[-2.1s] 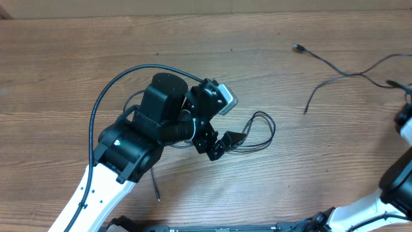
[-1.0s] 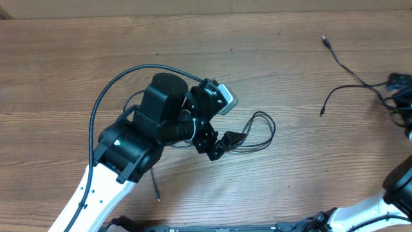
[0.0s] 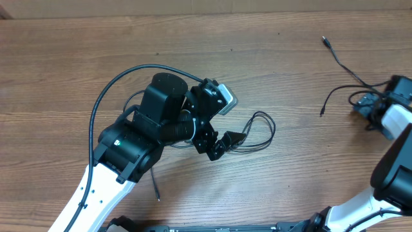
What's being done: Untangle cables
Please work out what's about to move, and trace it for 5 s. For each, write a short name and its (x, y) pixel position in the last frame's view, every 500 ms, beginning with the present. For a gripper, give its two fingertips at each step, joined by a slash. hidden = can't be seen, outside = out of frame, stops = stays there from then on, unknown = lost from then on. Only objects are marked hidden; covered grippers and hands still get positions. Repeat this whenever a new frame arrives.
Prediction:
long black cable: (364, 85) (364, 85) (364, 83) (366, 79) (369, 74) (371, 70) stops
robot's right gripper: (366, 107)/(390, 127) (386, 111)/outside (387, 106)/outside (391, 90)/outside (395, 78)/outside (392, 77)/outside (382, 86)/(407, 104) (361, 55)/(387, 67) (288, 83)/(307, 94) (260, 108)/(279, 122) (256, 124)/(272, 142)

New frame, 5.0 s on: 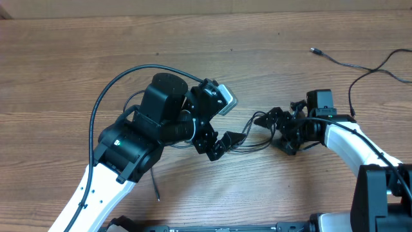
black cable with silver plugs: (237, 135) (237, 135) (236, 135) (234, 133) (236, 129) (243, 116) (256, 95) (265, 76) (278, 99) (283, 113) (283, 113)
thin black cable: (187, 137) (187, 137) (186, 137) (185, 136) (185, 135) (199, 131) (234, 123) (253, 112) (260, 122) (263, 128) (263, 128)
robot's right gripper: (256, 124)/(272, 142) (262, 129)/(273, 145) (259, 134)/(267, 144) (263, 140)/(263, 141) (262, 137)/(262, 137) (268, 97)/(268, 97) (279, 67)/(279, 67) (286, 45)/(286, 45) (292, 28)/(292, 28) (284, 63)/(298, 74) (271, 88)/(298, 99)

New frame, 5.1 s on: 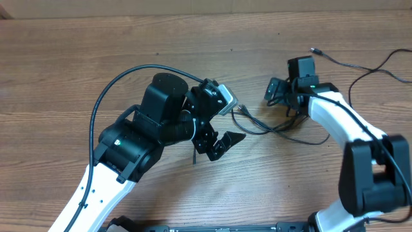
black cable with silver plugs: (283, 113) (283, 113) (283, 113) (283, 113) (281, 112) (271, 106) (252, 59) (252, 45) (255, 48) (258, 58) (261, 68)
thin black cable: (263, 128) (263, 128) (263, 128) (263, 128) (261, 126) (252, 120) (235, 84) (234, 89) (227, 100) (221, 100) (215, 100)
robot's right gripper: (271, 92)/(298, 101) (279, 88)/(304, 95) (279, 90)/(302, 95) (281, 91)/(297, 94) (287, 101)/(290, 102) (277, 102)/(277, 102) (260, 27)/(260, 27) outside outside outside (257, 15)/(257, 15)

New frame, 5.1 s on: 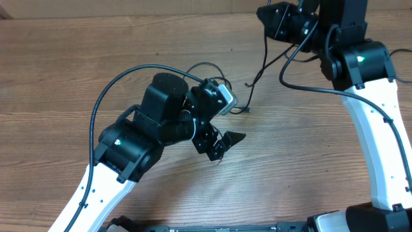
black cable with silver plugs: (261, 70) (276, 56) (290, 41) (305, 54) (325, 76) (345, 78) (352, 82) (351, 89) stops
robot's right gripper: (261, 12)/(261, 12) outside outside outside outside outside outside outside (407, 50)/outside (305, 50)/(329, 60) (253, 77)/(280, 77)

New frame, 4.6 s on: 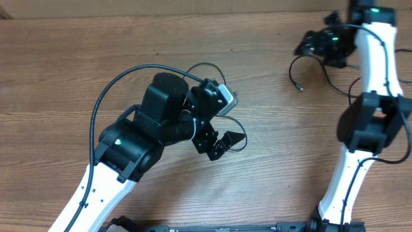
thin black cable: (216, 106) (216, 106) (216, 106) (216, 106) (216, 106) (216, 106) (216, 107) (216, 108) (222, 100) (236, 82) (246, 80)
robot's right gripper: (293, 54)/(318, 62) (245, 79)/(272, 79) (225, 83)/(254, 86) (221, 99)/(248, 102) (221, 100)/(241, 104) (224, 98)/(236, 100) (225, 99)/(229, 99) (222, 101)/(222, 101) (235, 91)/(235, 91) (270, 52)/(270, 52) (325, 47)/(325, 47)

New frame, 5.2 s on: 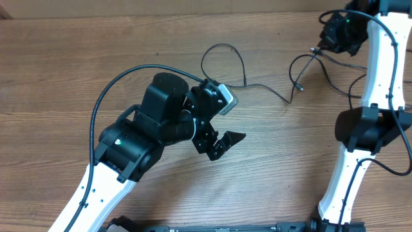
thin black cable: (250, 79) (239, 81) (230, 93) (230, 93) (230, 93) (230, 93) (230, 92) (241, 79) (257, 57) (287, 60) (348, 72)
robot's right gripper: (319, 46)/(319, 46) (263, 53)/(263, 53) (208, 78)/(217, 77) (214, 86)/(243, 80) (233, 98)/(258, 86) (234, 111)/(251, 101) (244, 105)/(244, 105) (269, 71)/(269, 71) (273, 28)/(273, 28) (302, 17)/(302, 17) (410, 6)/(410, 6)

